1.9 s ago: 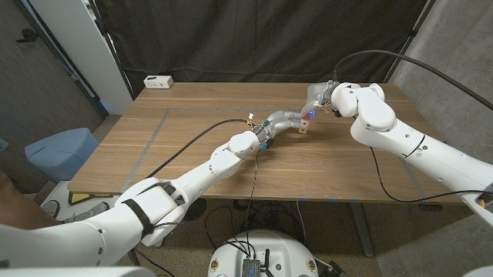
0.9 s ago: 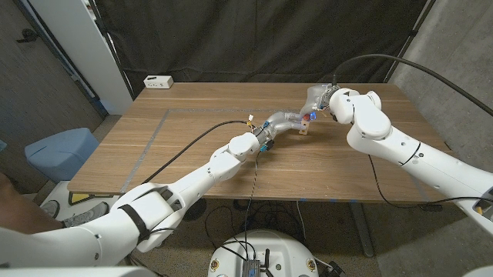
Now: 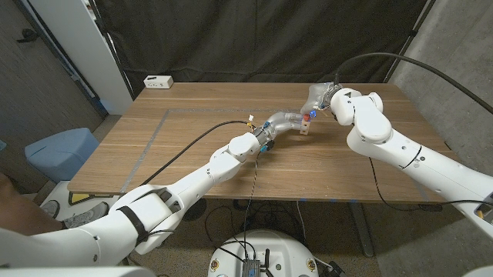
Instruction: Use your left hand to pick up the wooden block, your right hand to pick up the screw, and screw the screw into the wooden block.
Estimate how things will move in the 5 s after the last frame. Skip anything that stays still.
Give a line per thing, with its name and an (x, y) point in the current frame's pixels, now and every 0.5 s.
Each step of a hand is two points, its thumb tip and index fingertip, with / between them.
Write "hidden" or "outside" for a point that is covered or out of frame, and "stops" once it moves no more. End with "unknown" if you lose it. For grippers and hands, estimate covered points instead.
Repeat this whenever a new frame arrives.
wooden block with holes: (305, 127) (304, 126) (304, 124) (303, 121) (304, 116) stops
red screw: (307, 118) (306, 116) (305, 115) (304, 112) (305, 108) stops
left robot hand: (301, 127)/(303, 119) (301, 126)/(303, 118) (300, 124)/(302, 116) (300, 121)/(301, 113) (301, 118)/(302, 110) stops
right robot hand: (312, 115)/(301, 113) (313, 111)/(302, 109) (315, 108)/(305, 105) (316, 104)/(308, 102) (318, 101)/(310, 97) (320, 99)/(313, 93) (327, 101)/(317, 92) (329, 106)/(319, 91) (327, 107)/(318, 93) (325, 109)/(317, 94) (324, 111)/(316, 96)

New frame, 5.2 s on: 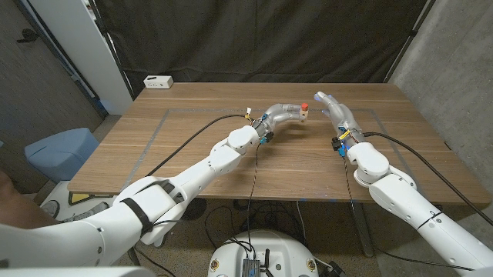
right robot hand: (324, 112)/(315, 97) (320, 112)/(312, 98) (317, 112)/(308, 100) (316, 114)/(306, 101) (314, 115)/(305, 101) stops

